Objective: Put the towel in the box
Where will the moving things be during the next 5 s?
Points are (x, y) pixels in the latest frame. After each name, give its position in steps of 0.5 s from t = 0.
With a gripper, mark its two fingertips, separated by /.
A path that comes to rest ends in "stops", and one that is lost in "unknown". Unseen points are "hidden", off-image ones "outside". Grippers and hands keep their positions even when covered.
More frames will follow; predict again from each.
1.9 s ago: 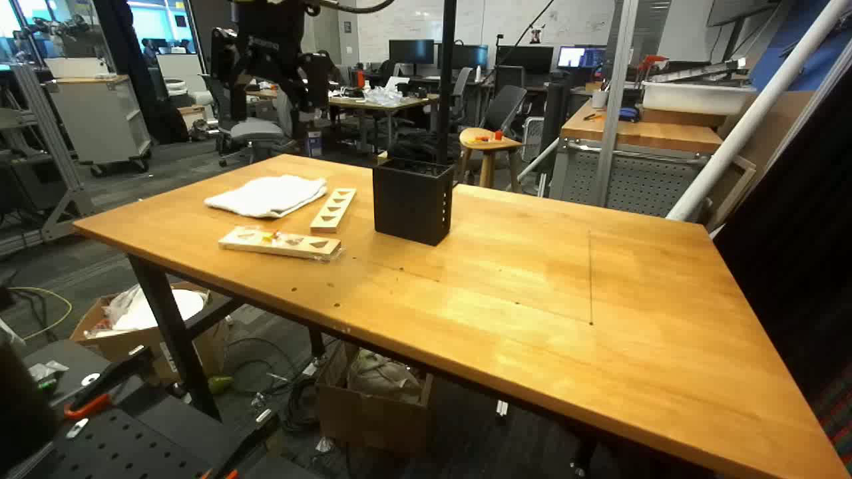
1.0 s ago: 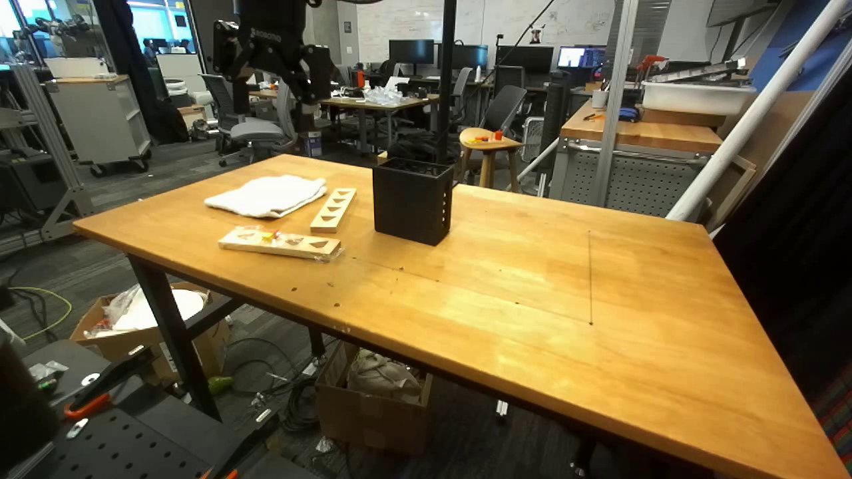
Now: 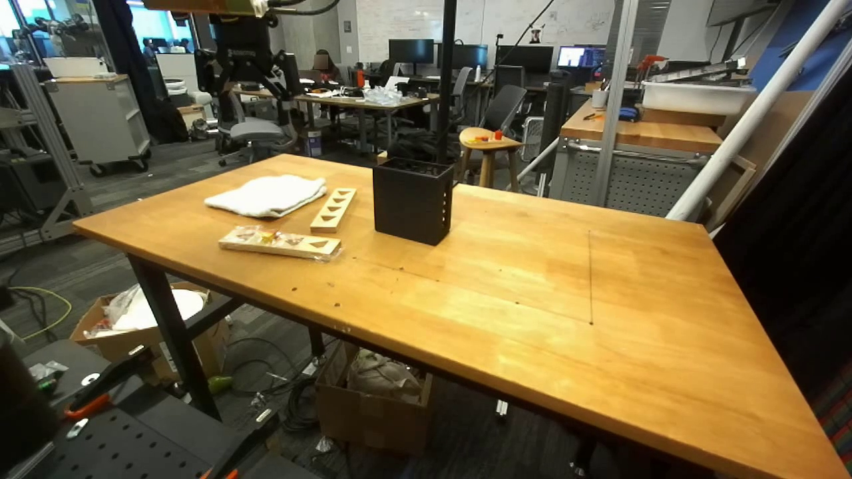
white towel: (268, 196) (268, 196) (268, 196) (268, 196) (268, 196) (268, 195) (266, 194) (265, 188) (269, 172) (304, 145) (356, 123)
gripper: (284, 126)/(233, 123) (285, 119)/(240, 122) (281, 133)/(240, 135) (279, 159)/(240, 160) (291, 183)/(255, 184) (297, 201)/(262, 200) (284, 202)/(268, 201) (270, 190)/(268, 190) (269, 170)/(269, 170) (306, 142)/(306, 142) (361, 117)/(361, 117)

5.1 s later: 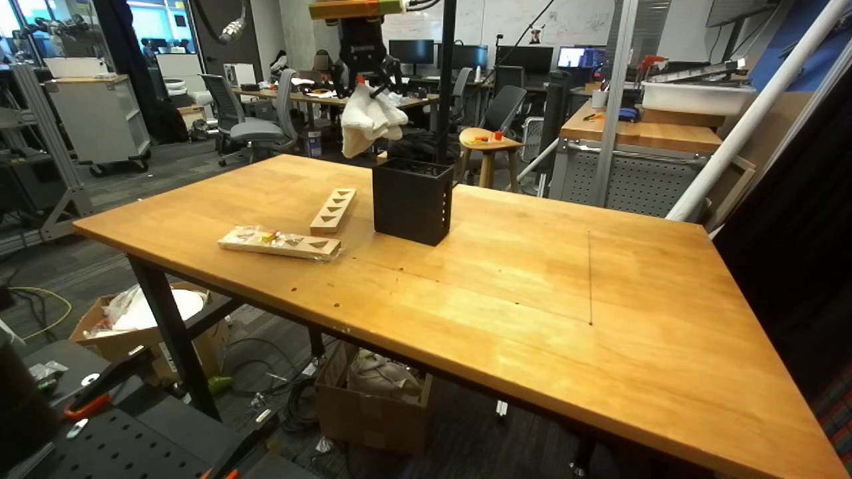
white towel: (370, 118) (399, 122) (401, 132) (399, 153) (404, 170) stops
gripper: (373, 115)/(373, 115) (402, 118)/(402, 118) (403, 128)/(403, 128) (402, 153)/(402, 153) (411, 174)/(411, 174) (409, 183)/(409, 183) (407, 182)/(406, 182) (409, 165)/(389, 161) (404, 145)/(364, 138) (388, 144)/(373, 142) (386, 141)/(385, 140)

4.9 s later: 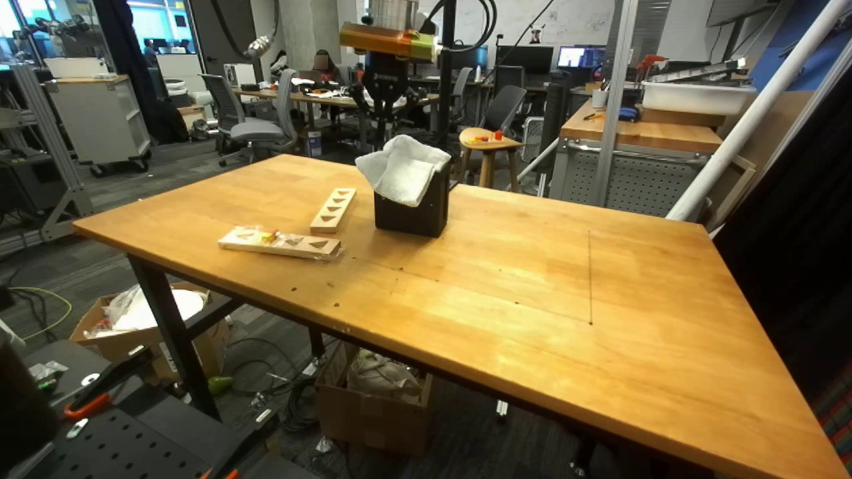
gripper: (383, 143)/(382, 143) (390, 136)/(389, 136) (393, 138)/(392, 138) (411, 147)/(411, 147) (405, 157)/(405, 157) (398, 168)/(397, 168) (396, 177)/(396, 177) (390, 191)/(390, 190) (390, 184)/(390, 184) (392, 142)/(391, 142) (379, 141)/(379, 141)

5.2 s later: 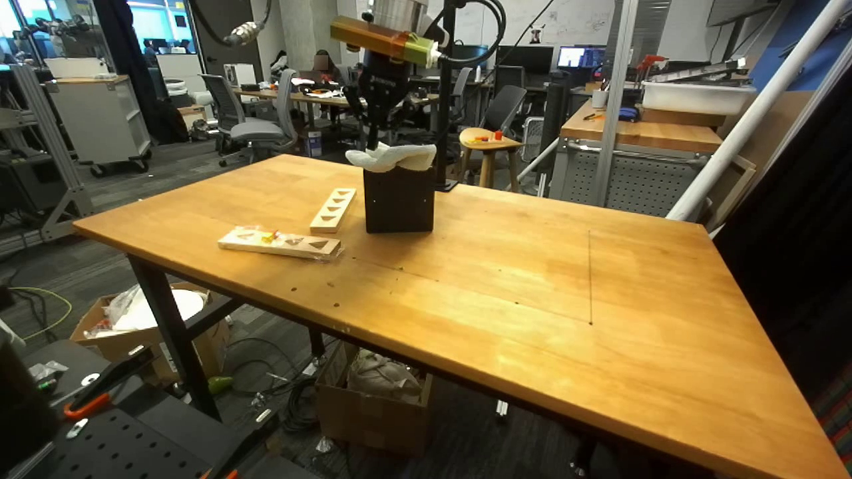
white towel: (393, 162) (393, 162) (393, 162) (394, 162) (396, 161) (398, 161) (398, 164) (398, 174) (397, 185) (388, 194) (381, 197)
black box: (399, 194) (399, 194) (399, 194) (399, 194) (399, 194) (399, 194) (399, 194) (399, 194) (397, 194) (388, 194) (381, 194)
gripper: (373, 151)/(373, 151) (365, 173)/(365, 173) (367, 179)/(366, 178) (378, 171)/(377, 171) (388, 163)/(388, 163) (395, 157)/(395, 157) (396, 153)/(396, 153) (395, 167)/(395, 167) (387, 189)/(387, 189) (375, 200)/(375, 200) (367, 204)/(367, 204)

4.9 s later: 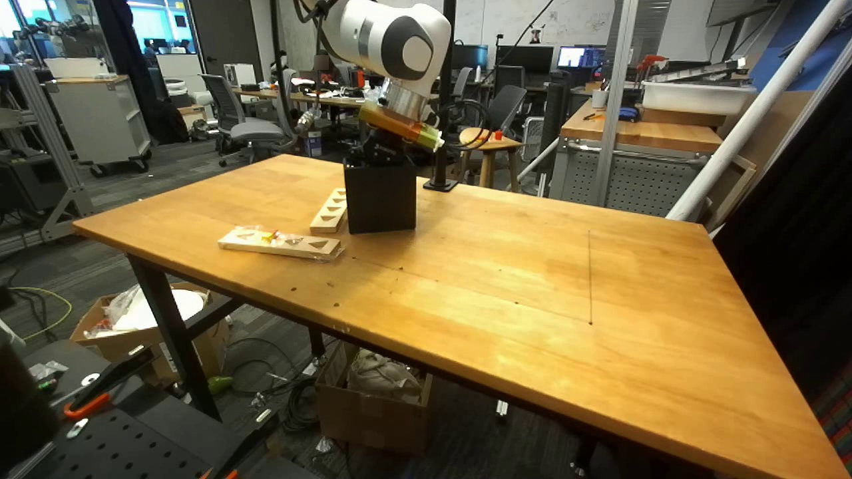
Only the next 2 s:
gripper: (367, 204)/(367, 204) (372, 190)/(371, 190) (380, 155)/(380, 154) (387, 135)/(386, 135) (393, 136)/(376, 131)

